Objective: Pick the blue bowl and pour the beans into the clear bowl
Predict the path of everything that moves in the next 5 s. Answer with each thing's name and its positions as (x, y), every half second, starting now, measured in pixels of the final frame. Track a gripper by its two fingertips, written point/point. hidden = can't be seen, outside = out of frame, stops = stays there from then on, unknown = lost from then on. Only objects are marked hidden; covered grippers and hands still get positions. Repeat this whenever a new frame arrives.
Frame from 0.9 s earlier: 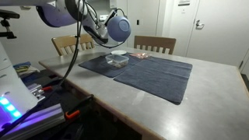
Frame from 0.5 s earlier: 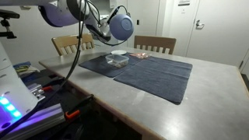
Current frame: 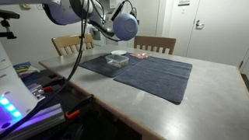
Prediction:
blue bowl: (126, 27) (127, 28) (128, 30) (129, 32) (131, 31) (138, 33) (141, 35) (141, 36) (141, 38) (143, 40) (148, 44)
gripper: (133, 16)/(133, 17) (135, 17)/(135, 18) (137, 21)/(137, 22) (135, 24)/(135, 25) (134, 23)/(134, 24) (139, 26)/(139, 27) (140, 28)/(140, 28) (138, 31)/(138, 32) (137, 31)/(138, 32) (137, 37)/(137, 37) (142, 40)/(142, 41)

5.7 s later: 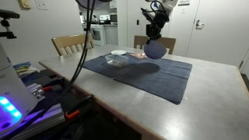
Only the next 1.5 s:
blue bowl: (155, 50) (154, 55) (153, 59) (152, 59)
gripper: (147, 45)/(148, 45) (149, 49)/(149, 50) (148, 48)/(152, 50) (147, 36)/(156, 41)

